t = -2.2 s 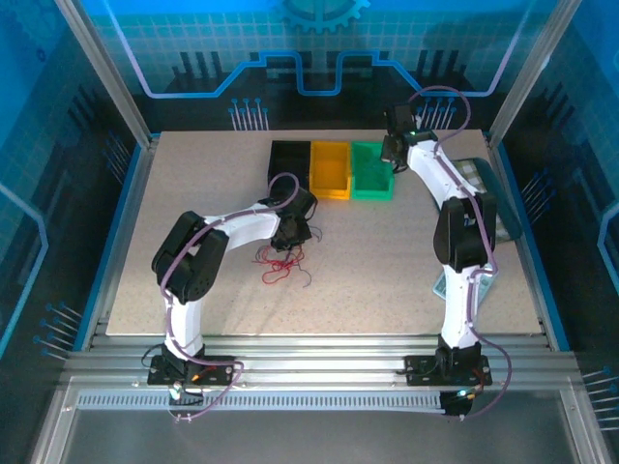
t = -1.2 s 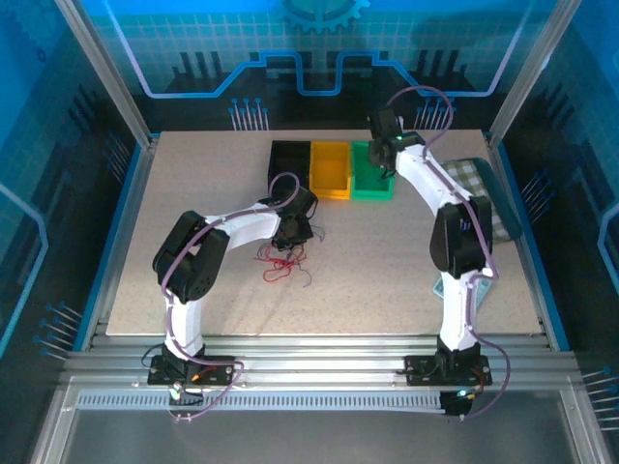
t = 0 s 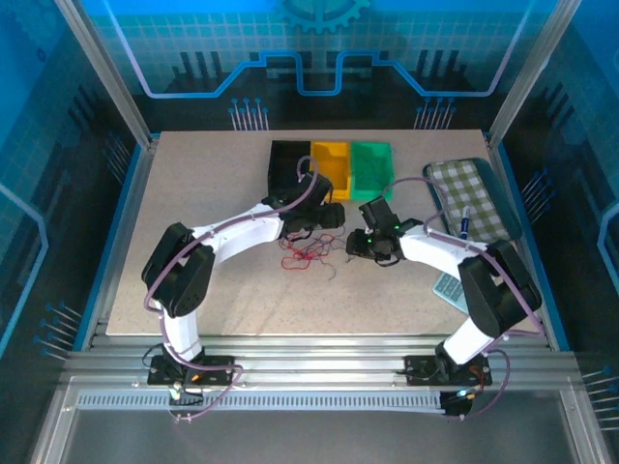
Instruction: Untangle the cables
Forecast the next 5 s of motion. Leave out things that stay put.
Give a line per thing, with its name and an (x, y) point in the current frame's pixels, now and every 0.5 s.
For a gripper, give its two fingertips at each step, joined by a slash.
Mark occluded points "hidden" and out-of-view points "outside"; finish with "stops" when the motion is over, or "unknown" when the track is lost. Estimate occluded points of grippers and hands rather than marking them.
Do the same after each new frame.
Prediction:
thin purple cable: (325, 244) (327, 238) (331, 236) (334, 237) (331, 240) (328, 243) (326, 245) (333, 241) (355, 232) (384, 229) (399, 227)
thin purple cable: (319, 254) (319, 254) (319, 255) (318, 255) (318, 255) (318, 254) (318, 254) (318, 254) (318, 251) (321, 242) (318, 237)
robot's left gripper: (321, 217)/(338, 216) (308, 240)/(322, 240) (314, 252)/(321, 253) (316, 252)/(322, 253) (317, 252)/(323, 252) (317, 252)/(325, 252) (317, 252)/(325, 252) (316, 252)/(326, 252) (314, 250)/(326, 250) (313, 248)/(324, 247) (309, 248)/(319, 247)
robot's right gripper: (351, 248)/(365, 250) (352, 256)/(353, 256) (360, 237)/(360, 237) (404, 198)/(404, 198) (419, 183)/(420, 183) (353, 265)/(370, 263) (354, 269)/(360, 267) (373, 251)/(373, 251) (436, 206)/(436, 206) (496, 208)/(496, 208) (525, 209)/(525, 209)

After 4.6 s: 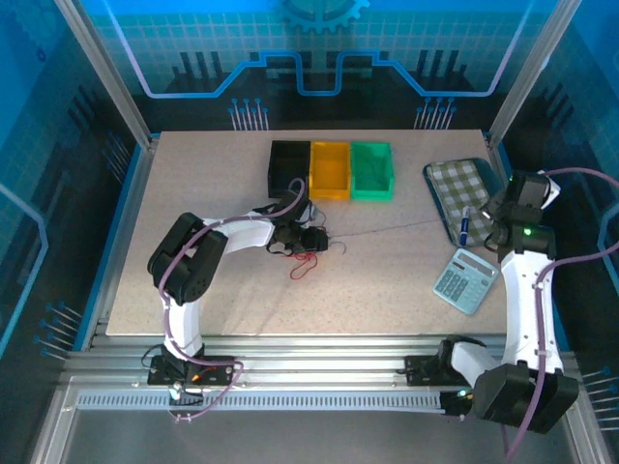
red cable: (305, 257) (300, 256) (294, 254) (281, 253) (258, 252) (256, 254) (278, 254) (297, 253) stops
thin purple cable: (390, 228) (401, 226) (404, 225) (401, 221) (394, 218) (433, 239) (422, 252) (404, 261) (408, 273) stops
thin purple cable: (322, 240) (317, 237) (310, 235) (293, 230) (267, 231) (257, 232) (277, 230) (295, 232) stops
robot's left gripper: (312, 248)/(323, 247) (305, 248)/(315, 246) (299, 246)/(309, 244) (282, 243)/(292, 239) (257, 243)/(267, 235) (231, 246)/(239, 235) (290, 244)/(301, 239) (301, 243)/(312, 238) stops
robot's right gripper: (508, 207)/(508, 207) (529, 208)/(529, 208) (540, 209)/(540, 210) (545, 209)/(545, 209) (552, 209)/(552, 209) (551, 209)/(551, 209) (434, 210)/(434, 210) (427, 249)/(427, 250) (419, 243)/(433, 250) (416, 242)/(434, 254) (408, 250)/(430, 266)

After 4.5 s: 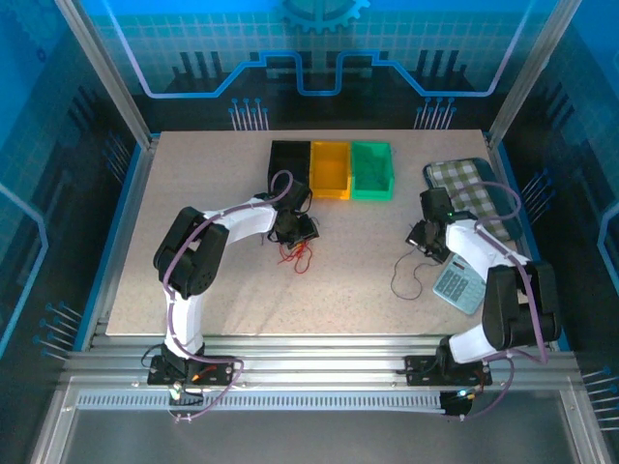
thin purple cable: (408, 273) (409, 270) (411, 267) (412, 264) (408, 254) (405, 250) (404, 262) (405, 262) (405, 261) (403, 257) (372, 179)
robot's right gripper: (416, 242)/(434, 253) (408, 250)/(430, 266) (409, 256)/(415, 260) (404, 240)/(404, 240) (405, 192)/(405, 192) (402, 237)/(404, 238) (394, 245)/(420, 257) (389, 243)/(411, 250) (392, 244)/(397, 245) (393, 239)/(393, 239) (368, 160)/(368, 160)

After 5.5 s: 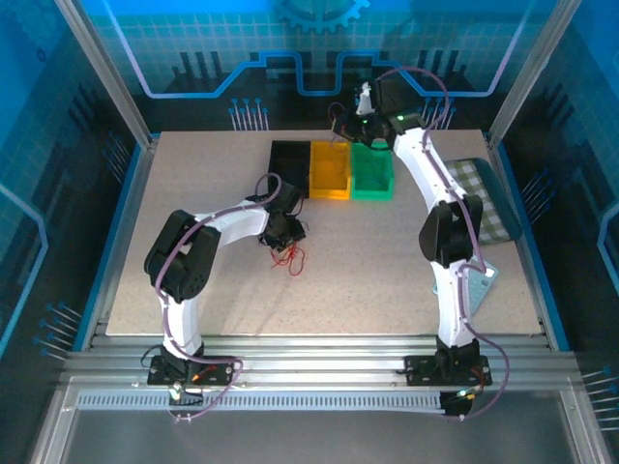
red cable: (289, 256) (289, 256) (289, 256) (289, 256) (300, 257) (318, 256) stops
thin purple cable: (338, 132) (326, 156) (331, 174) stops
thin purple cable: (287, 235) (287, 235) (287, 235) (287, 235) (304, 235) (329, 235) (331, 236) (331, 238) (334, 242) stops
robot's left gripper: (287, 245)/(297, 239) (286, 245)/(296, 240) (285, 246)/(295, 240) (285, 246)/(295, 240) (303, 244)/(312, 239) (301, 241)/(319, 242) (299, 248)/(314, 248) (302, 254)/(304, 255) stops
robot's right gripper: (333, 130)/(333, 130) (319, 151)/(319, 152) (329, 174)/(329, 174) (328, 152)/(343, 157) (343, 199)/(357, 203) (346, 234)/(360, 238) (342, 228)/(354, 230) (342, 231)/(354, 234) (344, 243)/(357, 245) (349, 248)/(361, 250) (353, 251)/(365, 253)

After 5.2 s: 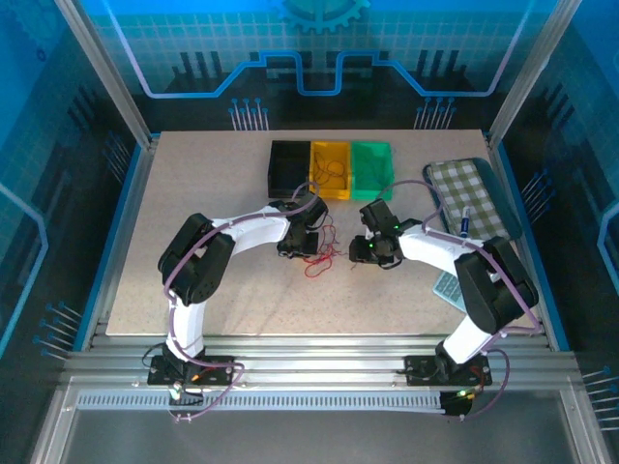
red cable: (321, 253) (321, 253) (321, 253) (288, 248) (265, 244) (285, 244) (306, 244) stops
thin purple cable: (336, 245) (336, 245) (336, 245) (392, 231) (429, 221) (389, 224) (348, 227) (350, 231) (350, 232) (350, 229) (354, 233)
robot's left gripper: (301, 254)/(302, 254) (301, 253)/(302, 253) (301, 253)/(302, 253) (284, 249)/(284, 249) (240, 251)/(240, 251) (283, 246)/(284, 246) stops
robot's right gripper: (354, 255)/(367, 256) (353, 261)/(364, 261) (359, 260)/(359, 260) (444, 211)/(444, 211) (478, 224)/(478, 224) (376, 219)/(376, 219) (373, 224)/(373, 224) (344, 217)/(366, 220) (342, 234)/(364, 239) (330, 220)/(352, 227) (334, 227)/(353, 229)

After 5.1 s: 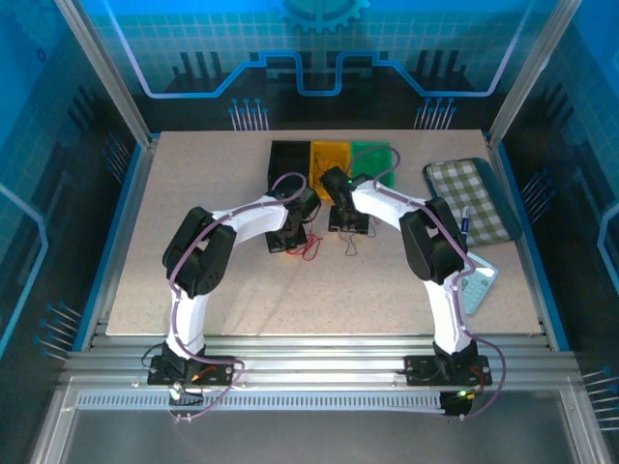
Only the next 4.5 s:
thin purple cable: (355, 234) (366, 234) (368, 231) (370, 229) (372, 226) (363, 201) (354, 176) (348, 173) (342, 171) (336, 168)
robot's right gripper: (339, 229)/(357, 231) (357, 232)/(357, 232) (362, 224)/(363, 223) (362, 228)/(388, 227) (360, 232)/(373, 230) (367, 225)/(368, 225) (344, 172)/(344, 172) (334, 158)/(334, 158) (356, 164)/(356, 164) (340, 152)/(340, 152)

